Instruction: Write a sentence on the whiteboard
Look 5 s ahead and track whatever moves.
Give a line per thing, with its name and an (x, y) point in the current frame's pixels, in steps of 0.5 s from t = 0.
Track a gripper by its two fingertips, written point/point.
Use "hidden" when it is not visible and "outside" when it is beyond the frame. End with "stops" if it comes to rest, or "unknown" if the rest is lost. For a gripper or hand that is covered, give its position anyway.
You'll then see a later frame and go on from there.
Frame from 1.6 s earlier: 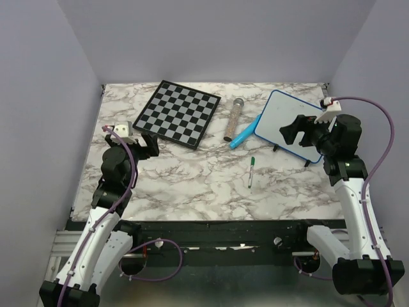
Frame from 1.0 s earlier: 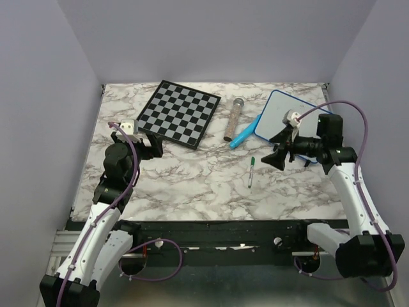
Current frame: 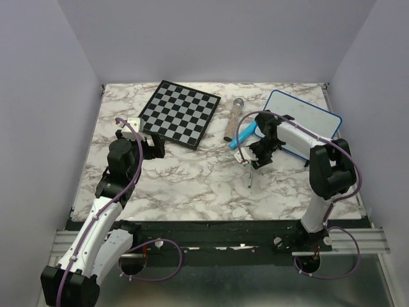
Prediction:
white marker pen: (251, 173) (248, 173) (245, 172) (242, 171) (232, 168) (229, 171) (228, 173) stops
green marker cap: (252, 161) (253, 165) (253, 169) (254, 173) (245, 172) (240, 175) (239, 176) stops
robot's left gripper: (143, 136)/(164, 138) (145, 136)/(166, 138) (161, 138)/(178, 141) (181, 165)/(190, 161) (201, 174)/(208, 168) (214, 170)/(218, 166) (221, 169)/(224, 166) (222, 169)/(224, 168) (224, 169)/(225, 168) (221, 170)/(222, 170) (221, 169)/(222, 170)
robot's right gripper: (257, 167)/(250, 158) (254, 167)/(252, 164) (255, 172)/(254, 168) (250, 172)/(250, 172) (240, 170)/(240, 170) (235, 173)/(235, 173) (233, 174)/(233, 174) (233, 173)/(233, 173) (233, 173)/(233, 173) (232, 180)/(232, 166) (228, 180)/(227, 173)

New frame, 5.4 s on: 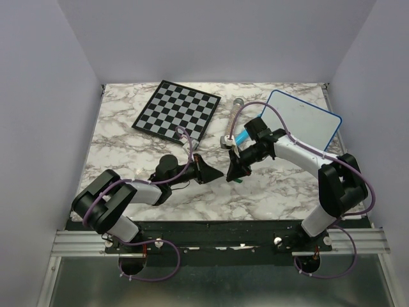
white marker pen: (227, 177) (228, 179) (224, 178) (220, 178) (214, 175) (201, 163) (189, 151) (176, 152) (173, 156) (176, 156) (179, 154)
green marker cap: (237, 180) (238, 182) (236, 182) (234, 181) (235, 180) (245, 177) (255, 173) hidden (257, 172) stops
robot's left gripper: (223, 173)/(223, 173) (224, 175)/(225, 176) (225, 176)/(225, 176) (220, 177)/(220, 177) (218, 175)/(219, 176) (213, 174)/(213, 174) (196, 155)/(197, 155) (179, 146)/(180, 146) (177, 154)/(178, 154) stops
robot's right gripper: (227, 179)/(227, 179) (228, 181)/(228, 181) (228, 181)/(228, 181) (232, 182)/(230, 172) (230, 185)/(229, 181) (230, 182)/(230, 182) (247, 178)/(247, 178) (254, 177)/(258, 168) (271, 161)/(277, 149) (306, 154)/(319, 148) (320, 149)/(335, 150)

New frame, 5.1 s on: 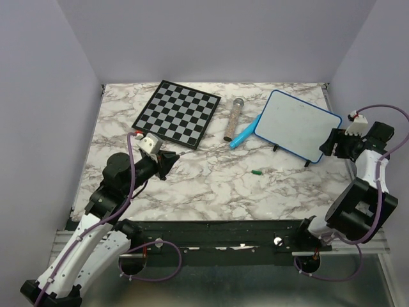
robot's right gripper: (321, 148)/(336, 149) (319, 141)/(330, 142) (316, 139)/(322, 139) (314, 138)/(314, 138) (317, 136)/(317, 136) (312, 145)/(313, 145) (312, 145)/(317, 146) (320, 132)/(325, 131) (315, 133)/(319, 132) (307, 134)/(309, 134) (312, 129)/(312, 129)

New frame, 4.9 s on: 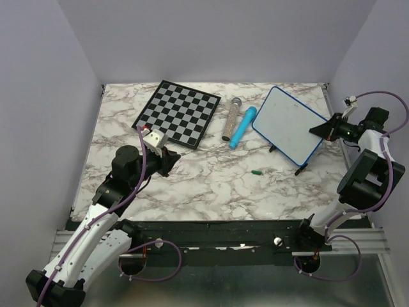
white marker pen: (180, 155) (180, 155) (180, 155) (192, 162) (197, 164) (195, 162) (195, 160) (193, 161) (192, 160) stops
blue-framed whiteboard: (291, 126) (293, 120) (259, 130) (237, 162) stops
robot's left gripper: (179, 154)/(180, 154) (179, 154)/(180, 154) (180, 154)/(181, 154) (189, 161)/(190, 161) (197, 162)/(197, 162) (196, 161)/(196, 161) (197, 158)/(198, 158) (192, 161)/(193, 161) (191, 158)/(191, 158) (192, 155)/(192, 155) (194, 155)/(195, 155)
robot's right gripper: (311, 130)/(311, 130) (313, 125)/(313, 125) (284, 131)/(284, 131) (262, 155)/(262, 155) (261, 159)/(261, 159) (260, 157)/(260, 157) (260, 157)/(260, 157) (260, 157)/(260, 157) (260, 159)/(260, 159) stops

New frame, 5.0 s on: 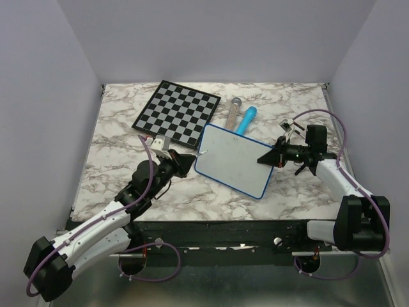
white marker pen: (193, 157) (195, 152) (197, 141) (196, 141) (197, 141) (196, 144) (195, 149) (193, 153) (196, 146) (197, 145) (198, 143)
robot's left gripper: (194, 155)/(195, 155) (197, 152)/(198, 152) (199, 139)/(200, 139) (198, 138)/(199, 138) (199, 139)/(200, 139) (199, 139)/(200, 139) (198, 143)/(199, 144) (195, 151)/(196, 152) (197, 144)/(198, 145) (197, 144)/(198, 144) (199, 141)/(200, 141)

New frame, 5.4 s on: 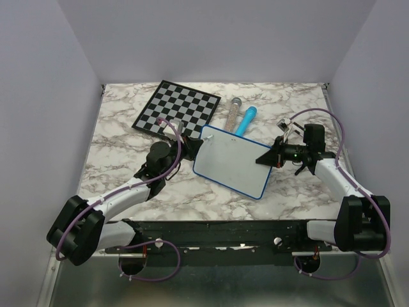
white marker pen: (199, 141) (197, 143) (198, 144) (198, 145) (199, 147) (200, 148) (200, 146) (200, 145) (201, 144) (202, 146) (202, 149)
robot's left gripper: (202, 139)/(203, 139) (198, 140)/(199, 140) (198, 141)/(199, 141) (200, 143)/(200, 143) (198, 148)/(199, 148) (201, 147)/(201, 147) (204, 143)/(205, 143) (203, 141)/(204, 141) (201, 142)/(202, 142) (202, 144)/(203, 144) (204, 147)/(205, 148)

